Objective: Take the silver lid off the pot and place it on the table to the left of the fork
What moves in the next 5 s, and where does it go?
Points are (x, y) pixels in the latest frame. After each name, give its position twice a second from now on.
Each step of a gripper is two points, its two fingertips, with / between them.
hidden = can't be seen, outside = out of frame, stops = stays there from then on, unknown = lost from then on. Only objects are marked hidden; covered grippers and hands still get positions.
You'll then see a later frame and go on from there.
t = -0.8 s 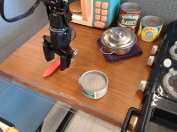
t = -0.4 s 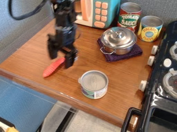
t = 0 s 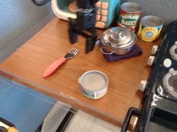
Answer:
silver pot lid: (119, 37) (122, 35) (123, 34) (123, 34) (123, 35) (121, 36) (120, 38) (118, 37) (116, 36) (72, 32) (41, 38)
black robot gripper: (74, 43)/(89, 52) (93, 40)/(109, 48) (106, 37)/(121, 45) (107, 33)/(123, 41) (109, 30)/(124, 37) (112, 33)/(123, 38) (115, 35)/(122, 38) (114, 35)/(120, 37) (111, 32)/(117, 34) (67, 29)/(72, 31) (35, 36)/(41, 38)

